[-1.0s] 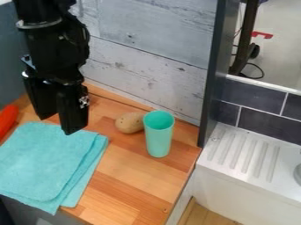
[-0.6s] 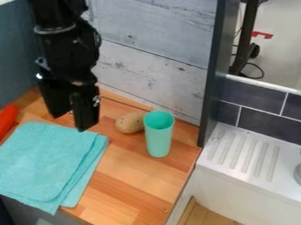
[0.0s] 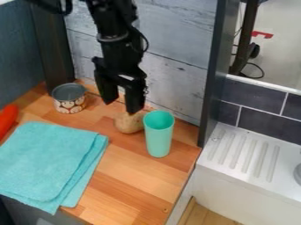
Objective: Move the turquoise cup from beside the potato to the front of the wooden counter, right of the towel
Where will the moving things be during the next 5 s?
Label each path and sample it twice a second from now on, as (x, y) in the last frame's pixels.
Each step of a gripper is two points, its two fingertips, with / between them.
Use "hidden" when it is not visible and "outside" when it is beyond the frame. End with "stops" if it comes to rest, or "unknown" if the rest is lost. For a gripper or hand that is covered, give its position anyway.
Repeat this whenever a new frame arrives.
turquoise cup: (159, 133) (159, 133) (160, 133) (160, 133) (160, 133) (160, 136) (159, 126) (141, 160) (128, 179) (125, 193) (124, 196)
black robot gripper: (111, 101)/(135, 112) (121, 107)/(145, 117) (130, 111)/(153, 122) (133, 113)/(155, 123) (139, 114)/(157, 121) (145, 125)/(152, 127) (143, 114)/(150, 116) (125, 144)/(132, 147) (115, 160)/(121, 164) (113, 172)/(119, 177) (111, 169)/(121, 177)

